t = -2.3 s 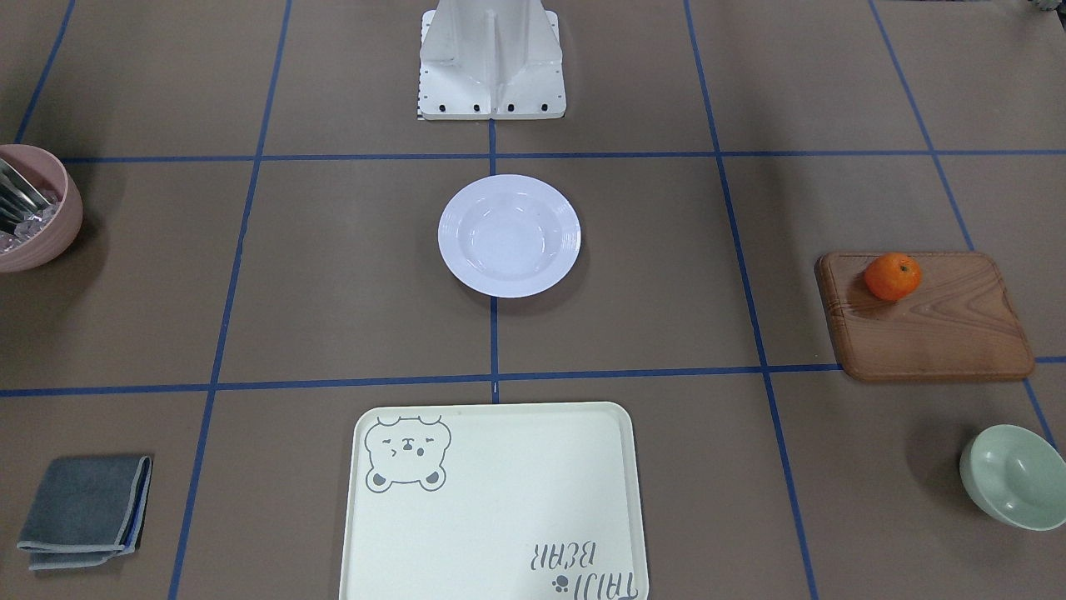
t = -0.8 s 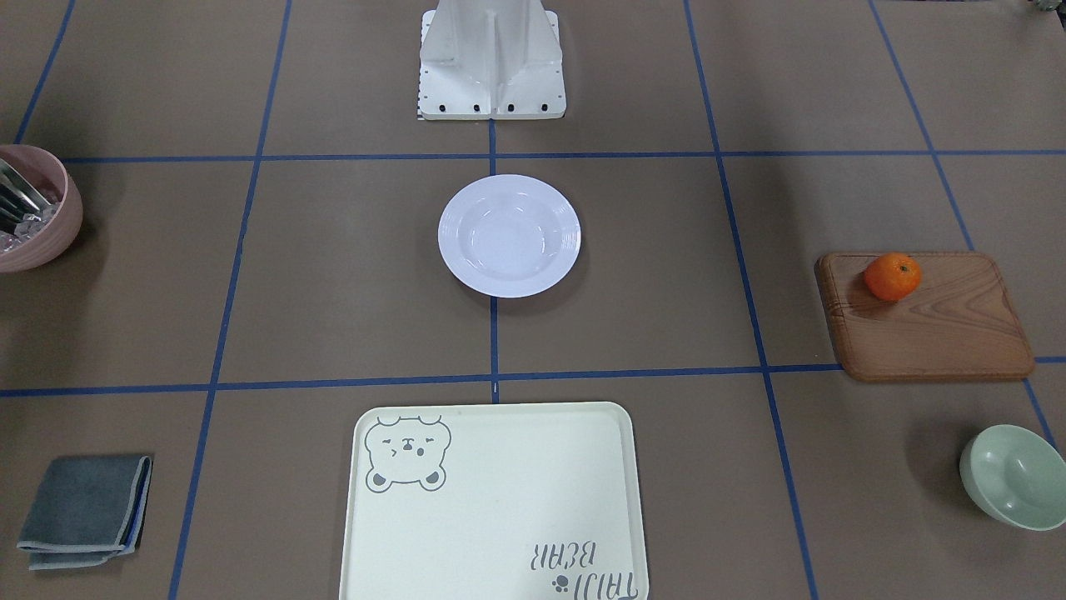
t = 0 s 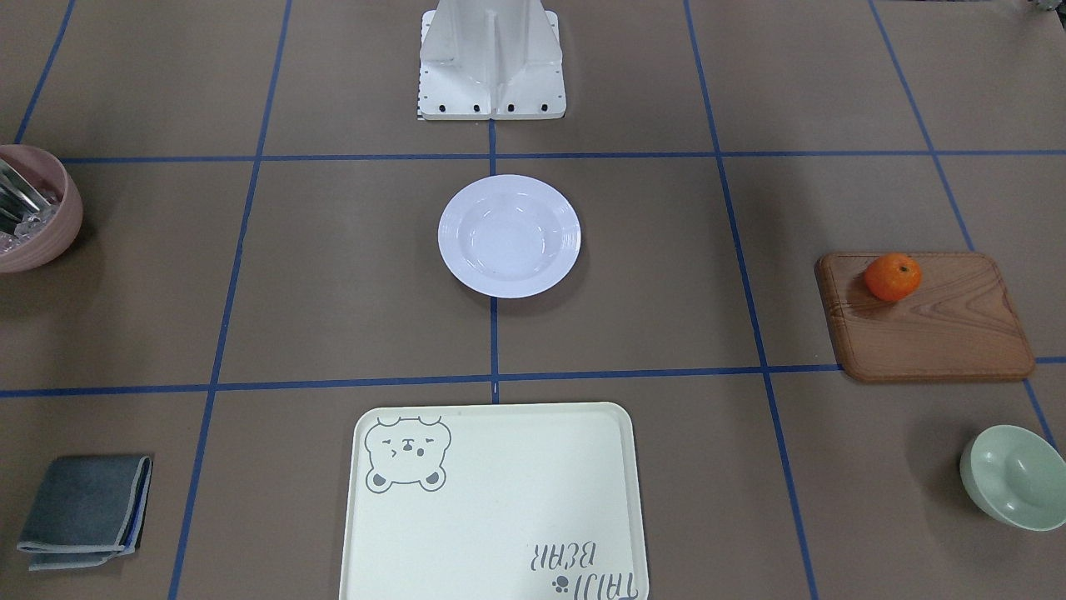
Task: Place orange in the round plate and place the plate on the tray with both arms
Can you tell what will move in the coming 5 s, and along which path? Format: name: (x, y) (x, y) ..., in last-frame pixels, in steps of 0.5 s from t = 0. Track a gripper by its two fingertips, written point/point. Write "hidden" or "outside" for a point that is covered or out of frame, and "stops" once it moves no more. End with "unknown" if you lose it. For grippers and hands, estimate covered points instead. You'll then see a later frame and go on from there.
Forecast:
orange: (891, 277) (891, 277) (891, 277) (891, 277) (889, 278) (887, 280) (824, 279) (744, 278) (664, 265) (584, 249) (513, 235)
robot's left gripper: outside (1042, 287)/(977, 274) (971, 274)/(912, 265) (926, 273)/(870, 266) (921, 275)/(867, 269) (908, 282)/(864, 276) (883, 287)/(838, 278) (780, 284)/(730, 280) (626, 243)/(578, 246) (557, 223)/(512, 228) (533, 236)/(490, 241)
robot's right gripper: outside (51, 282)/outside (107, 280)/(33, 283) (109, 281)/(34, 283) (110, 282)/(36, 284) (112, 282)/(37, 284) (116, 281)/(42, 284) (175, 278)/(105, 283) (257, 269)/(200, 271) (335, 246)/(295, 246) (372, 225)/(333, 228)

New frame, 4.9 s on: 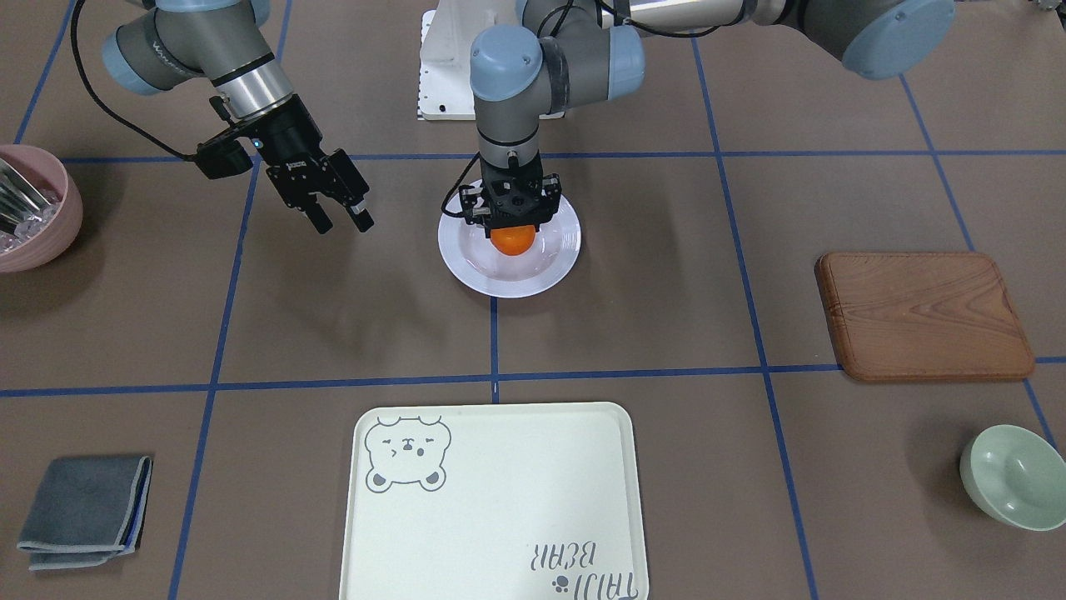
orange: (513, 235) (509, 238) (505, 242) (505, 242) (505, 242) (505, 242) (505, 242) (505, 242) (510, 245) (511, 250) (529, 253)
robot's left gripper: (534, 233)/(491, 238) (531, 237)/(477, 241) (599, 236)/(537, 237) (803, 289)/(731, 279) outside/(1040, 293) outside outside stops
robot's right gripper: (369, 227)/(330, 230) (386, 212)/(348, 219) (405, 196)/(370, 204) (423, 187)/(394, 190) (441, 187)/(413, 189) (455, 190)/(426, 191) (469, 199)/(442, 198) (478, 209)/(454, 207) (477, 215)/(462, 213) (471, 217)/(464, 216) (478, 199)/(476, 199)

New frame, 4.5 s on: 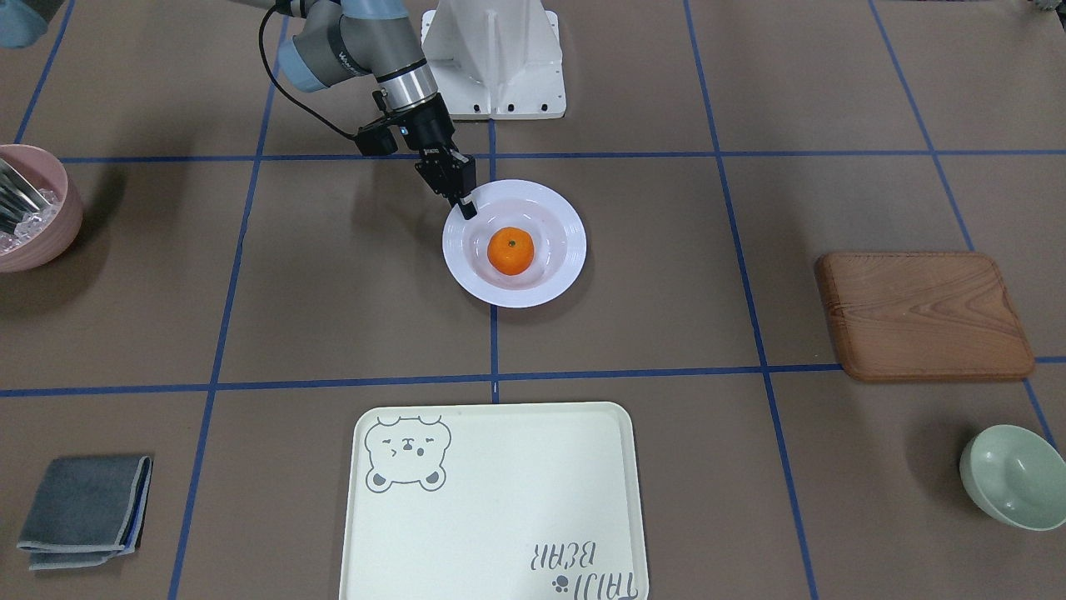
orange: (511, 250) (531, 253) (544, 260) (548, 273) (543, 361) (527, 465) (501, 540) (499, 536) (498, 528) stops
white round plate: (515, 243) (519, 238) (523, 238) (528, 245) (525, 333) (513, 439) (492, 510) stops
robot's right gripper: (472, 216)/(465, 215) (478, 198)/(477, 198) (482, 191)/(481, 191) (481, 201)/(480, 201) (474, 275)/(473, 275) (484, 386)/(484, 385) (470, 447)/(470, 446) (485, 427)/(481, 420) (491, 351)/(461, 334) (424, 323)/(371, 304) (281, 318)/(206, 307)

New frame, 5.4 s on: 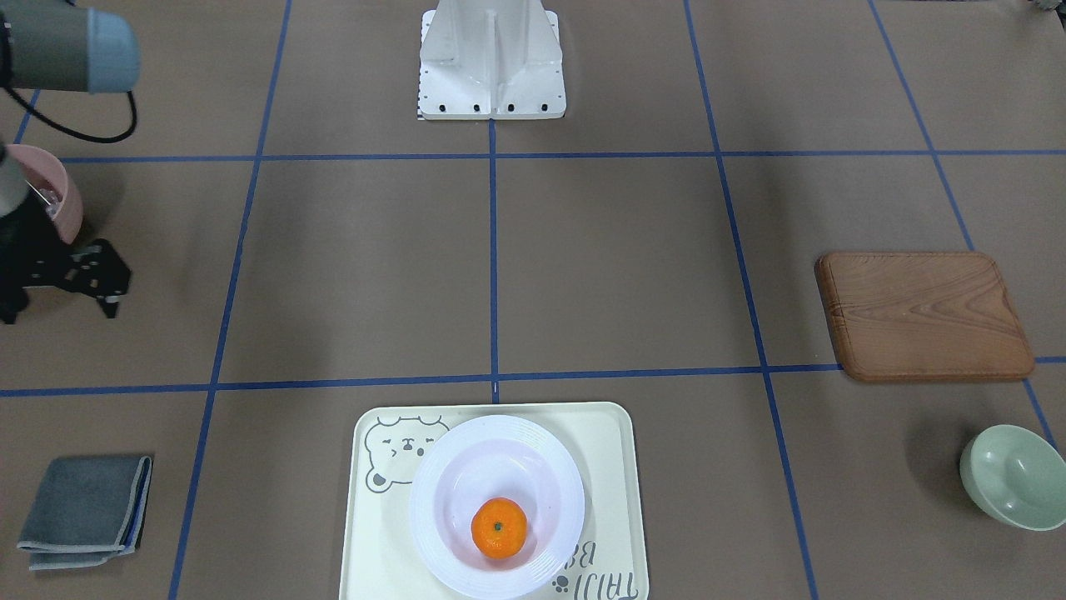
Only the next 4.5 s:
robot's right gripper: (113, 311)/(20, 317) outside outside outside outside outside stops

